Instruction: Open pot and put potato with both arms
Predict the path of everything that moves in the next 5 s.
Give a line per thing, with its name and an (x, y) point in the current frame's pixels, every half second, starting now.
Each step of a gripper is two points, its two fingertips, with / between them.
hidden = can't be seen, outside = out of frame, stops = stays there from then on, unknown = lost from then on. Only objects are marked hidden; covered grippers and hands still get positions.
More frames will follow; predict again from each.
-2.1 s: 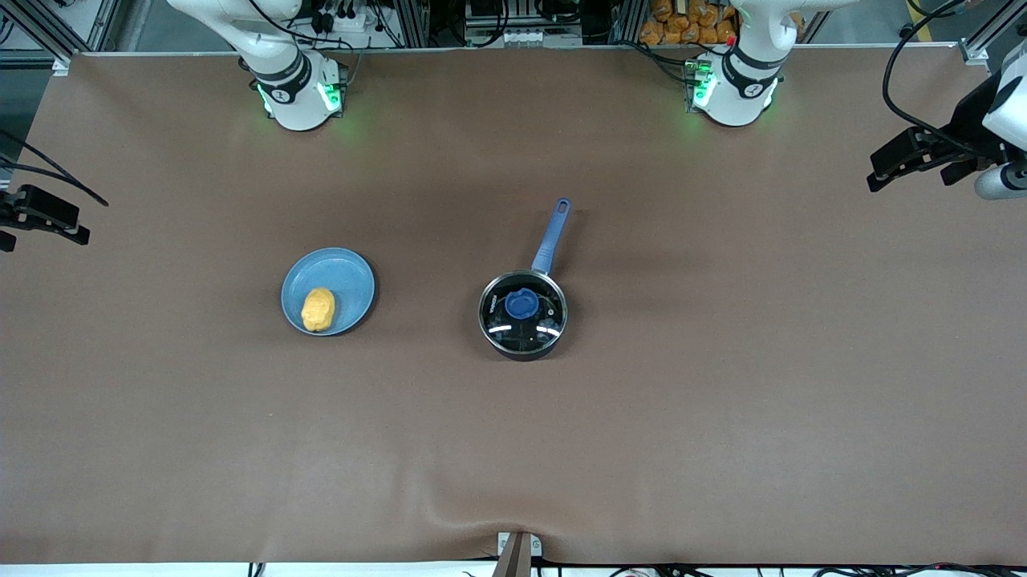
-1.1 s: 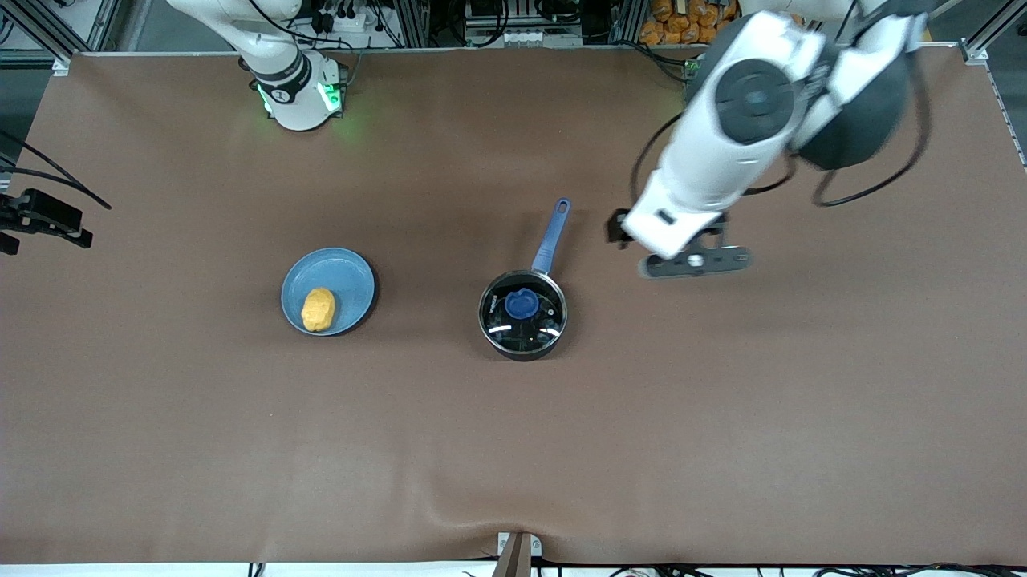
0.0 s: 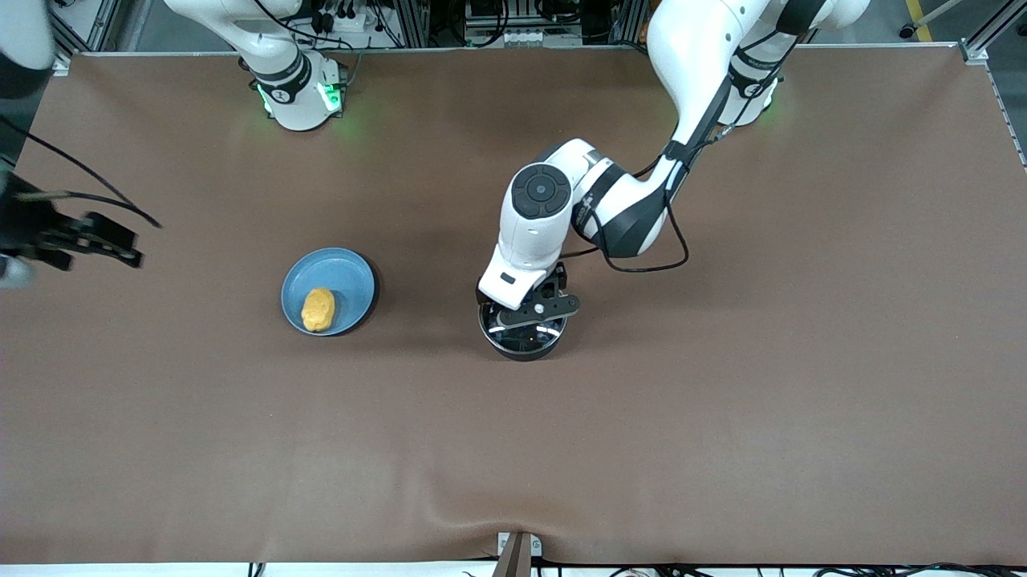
yellow potato: (319, 309) (319, 309) (319, 309) (319, 309) (319, 309) (319, 309) (319, 309) (319, 309) (319, 309) (322, 299) (392, 294)
glass lid with blue knob: (523, 313) (523, 313) (523, 313) (523, 313) (523, 313) (527, 316) (554, 329) (663, 343) (729, 366) (753, 364) (762, 352)
robot's left gripper: (494, 304)/(540, 294) (498, 306)/(543, 298) (498, 306)/(543, 298) (501, 306)/(540, 299) (505, 307)/(537, 301) (503, 308)/(534, 303) (532, 320)/(568, 312) (654, 345)/(686, 329) (722, 370)/(748, 354) (745, 366)/(771, 353) (752, 352)/(778, 340)
robot's right gripper: (78, 266)/(142, 263) (162, 307)/(220, 305) (179, 314)/(231, 314) (195, 318)/(244, 319) (250, 320)/(295, 318) (279, 326)/(321, 324) (289, 318)/(330, 317) (297, 315)/(336, 314) (304, 315)/(331, 314) (307, 303)/(337, 304) (375, 296)/(407, 301)

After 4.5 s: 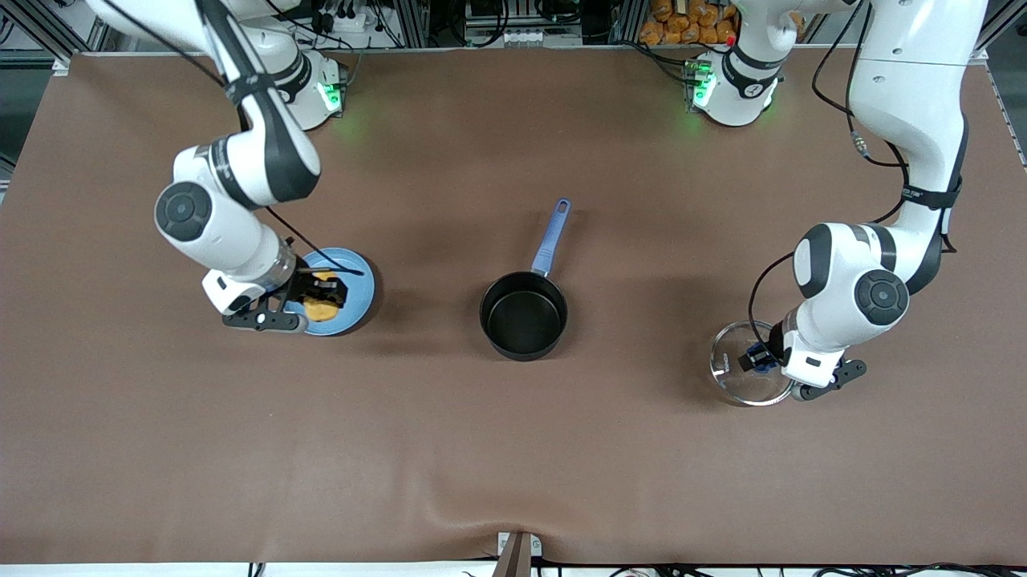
yellow potato: (323, 298) (396, 293) hidden hidden hidden hidden hidden (513, 325) stops
glass lid with blue knob: (754, 364) (762, 351) (773, 350) stops
robot's left gripper: (746, 365)/(772, 352) (754, 352)/(780, 340) (772, 354)/(809, 339) (815, 349)/(859, 332) (837, 297)/(891, 282) (847, 237)/(909, 223) (846, 225)/(908, 212) (838, 214)/(901, 202) stops
robot's right gripper: (310, 302)/(340, 304) (379, 297)/(411, 302) (458, 314)/(490, 319) (482, 324)/(512, 329) (494, 325)/(523, 330) (495, 324)/(527, 330) (482, 322)/(526, 332) (349, 305)/(407, 309) (133, 246)/(201, 242) (52, 226)/(118, 224) (27, 226)/(97, 224)

